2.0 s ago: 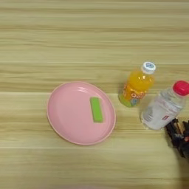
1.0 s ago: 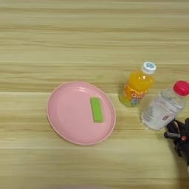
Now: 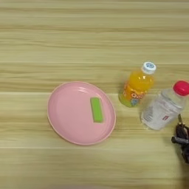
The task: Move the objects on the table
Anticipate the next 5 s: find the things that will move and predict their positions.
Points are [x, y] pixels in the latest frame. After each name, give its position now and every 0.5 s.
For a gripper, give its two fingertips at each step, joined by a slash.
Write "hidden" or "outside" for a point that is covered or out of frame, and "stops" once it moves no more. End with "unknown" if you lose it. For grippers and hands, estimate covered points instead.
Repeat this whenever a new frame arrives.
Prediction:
screwdriver with yellow and black handle: [181, 124] [186, 121] [188, 117] hidden hidden hidden hidden [149, 77] [127, 79] [102, 86] [89, 95]
black robot gripper: [178, 126]/[184, 125] [183, 123]/[187, 122] [187, 120]/[188, 119] outside outside outside outside [145, 81]/[153, 79] [124, 83]/[131, 80] [99, 89]/[105, 86] [86, 98]/[92, 95]

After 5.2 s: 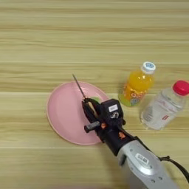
screwdriver with yellow and black handle: [85, 98] [79, 106] [73, 110] [72, 112] [73, 114] [73, 114] [73, 114] [73, 114] [73, 114] [73, 114] [76, 114]
green rectangular block: [97, 110] [97, 110] [97, 110] [97, 110] [98, 111] [98, 111] [98, 111] [98, 111] [98, 111] [98, 111] [100, 111]
pink plate: [81, 113] [81, 113] [81, 113] [82, 113] [83, 113] [83, 114] [83, 114] [83, 114] [83, 114] [83, 114] [85, 114]
black robot gripper: [83, 101]/[89, 98] [77, 109]/[83, 106] [71, 112]/[76, 109] [70, 114]/[75, 111] [65, 115]/[77, 110] [64, 111]/[82, 103] [68, 106]/[94, 97] [76, 105]/[102, 98] [80, 105]/[107, 99] [80, 107]/[107, 100] [80, 109]/[107, 102]

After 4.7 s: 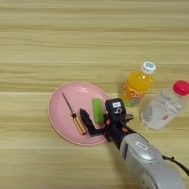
screwdriver with yellow and black handle: [73, 114] [77, 114] [79, 114] [80, 114] [80, 115] [80, 116] [79, 120] [80, 123] [80, 124] [81, 126] [81, 126]
green rectangular block: [98, 111] [102, 112] [102, 112] [103, 112] [103, 112] [103, 112] [104, 113] [103, 114] [102, 115] stops
pink plate: [83, 114] [87, 114] [89, 113] [91, 114] [92, 114] [92, 115] [93, 118] [93, 119] [94, 120] [94, 121] [95, 122]
black robot gripper: [80, 108]/[107, 101] [80, 109]/[107, 103] [79, 110]/[106, 103] [81, 108]/[109, 103] [83, 109]/[109, 103] [83, 110]/[108, 103] [87, 112]/[108, 105] [90, 112]/[107, 107] [92, 112]/[105, 108] [93, 111]/[104, 109] [93, 112]/[104, 109]

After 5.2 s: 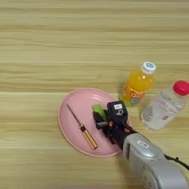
green rectangular block: [102, 115] [101, 115] [103, 109] [110, 99] [126, 89] [152, 76] [183, 63] hidden hidden hidden [188, 107]
black robot gripper: [93, 112]/[104, 109] [92, 112]/[103, 110] [94, 105]/[105, 103] [100, 94]/[112, 92] [115, 82]/[128, 80] [142, 70]/[154, 68] [174, 58]/[183, 56] outside outside outside [184, 105]/[188, 103]

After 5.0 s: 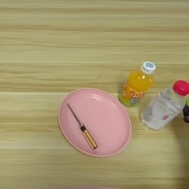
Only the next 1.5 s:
green rectangular block: [188, 107] [188, 116] [188, 119] [187, 122]
black robot gripper: [184, 105]/[188, 103] [179, 113]/[188, 110] [176, 115]/[187, 111] [174, 116]/[185, 112]

